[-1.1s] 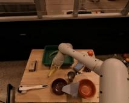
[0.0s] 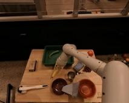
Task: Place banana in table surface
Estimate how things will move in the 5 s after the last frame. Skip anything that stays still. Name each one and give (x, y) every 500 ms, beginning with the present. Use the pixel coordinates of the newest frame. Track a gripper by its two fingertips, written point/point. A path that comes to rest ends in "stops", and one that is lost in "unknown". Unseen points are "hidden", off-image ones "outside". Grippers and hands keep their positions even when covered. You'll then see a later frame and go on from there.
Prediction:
robot's right gripper: (57, 72)/(54, 71) (60, 74)/(51, 69) (61, 74)/(50, 68) stops

